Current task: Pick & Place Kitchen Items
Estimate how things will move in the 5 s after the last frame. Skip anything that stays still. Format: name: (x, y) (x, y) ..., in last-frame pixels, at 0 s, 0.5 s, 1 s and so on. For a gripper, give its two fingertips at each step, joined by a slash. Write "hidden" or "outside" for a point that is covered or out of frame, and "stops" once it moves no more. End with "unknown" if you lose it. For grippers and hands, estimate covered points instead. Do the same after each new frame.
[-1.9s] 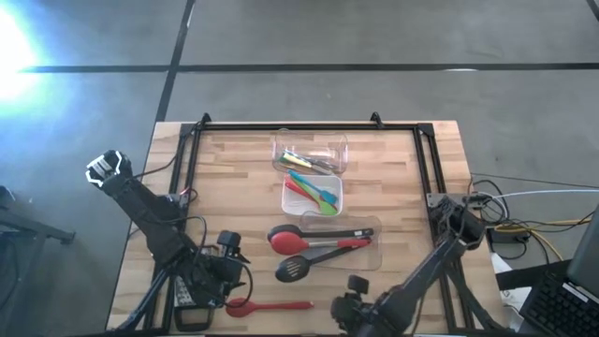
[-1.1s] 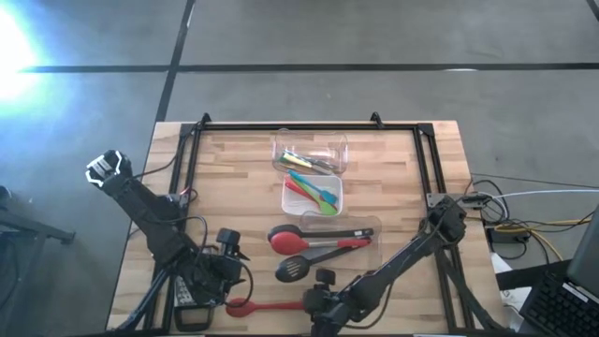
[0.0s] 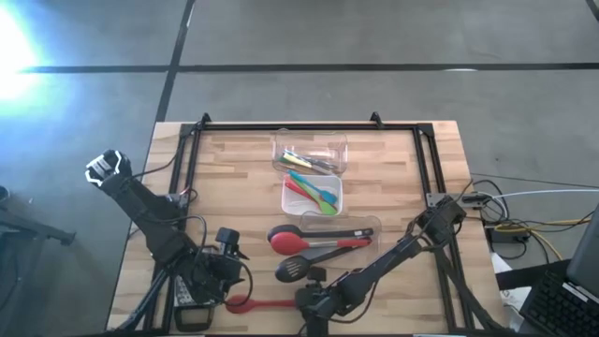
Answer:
red slotted spoon: (268, 303) (270, 307) (281, 304) (303, 278) (323, 250) (327, 242) (326, 241) (324, 240) (322, 238) (323, 238) (315, 238)
robot's left gripper: (249, 259)/(244, 279) (247, 258)/(243, 277) (246, 257)/(242, 276) (246, 257)/(242, 276) (250, 249)/(248, 268) (259, 234)/(259, 254) (264, 226)/(265, 243) (265, 226)/(266, 243) (265, 226)/(266, 243) (262, 224)/(263, 241) (260, 220)/(261, 237)
robot's right gripper: (304, 308)/(304, 301) (306, 308)/(306, 304) (315, 315)/(315, 309) (343, 285)/(344, 279) (367, 253)/(367, 248) (369, 245)/(369, 241) (360, 247)/(359, 243) (357, 247)/(357, 243) (354, 250)/(354, 238) (380, 240)/(380, 239) (370, 235)/(370, 235)

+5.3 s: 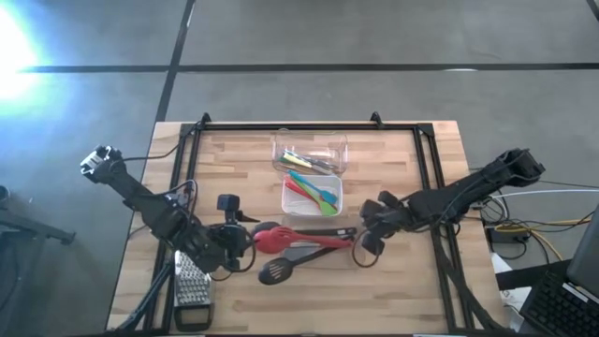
robot's left gripper: (260, 220)/(260, 237) (255, 217)/(255, 234) (245, 196)/(248, 212) (233, 196)/(233, 212) (220, 198)/(217, 212) (233, 200)/(231, 212) (239, 210)/(236, 221) stops
robot's right gripper: (364, 226)/(364, 225) (357, 218)/(357, 218) (353, 203)/(353, 203) (366, 202)/(366, 202) (372, 205)/(372, 204) (378, 211)/(378, 211) (381, 219)/(381, 219) stops

